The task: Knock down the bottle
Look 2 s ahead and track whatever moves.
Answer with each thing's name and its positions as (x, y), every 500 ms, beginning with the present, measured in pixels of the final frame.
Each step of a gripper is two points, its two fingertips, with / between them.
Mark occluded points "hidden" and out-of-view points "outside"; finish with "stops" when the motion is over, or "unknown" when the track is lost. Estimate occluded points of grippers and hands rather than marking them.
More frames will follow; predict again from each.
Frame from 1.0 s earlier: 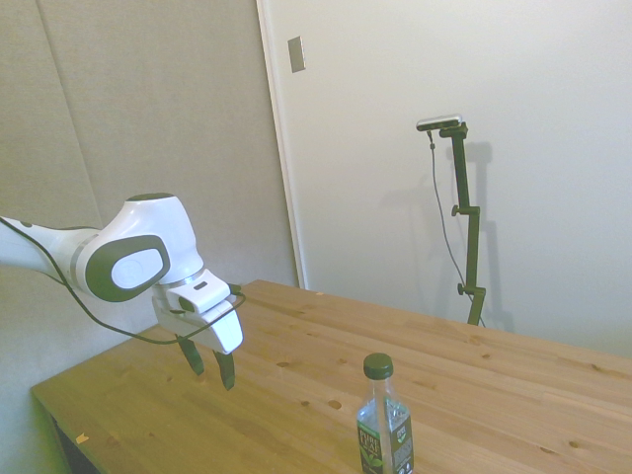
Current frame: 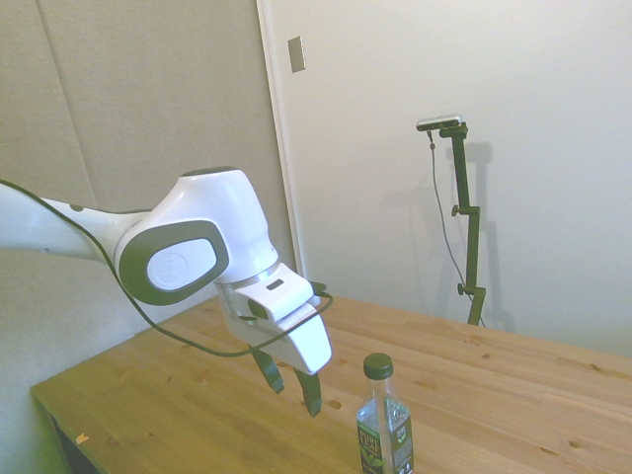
robot gripper: (279, 391)/(315, 415) (312, 399)/(345, 417) (345, 406)/(374, 420) (360, 403)/(374, 409) (374, 377)/(379, 379)

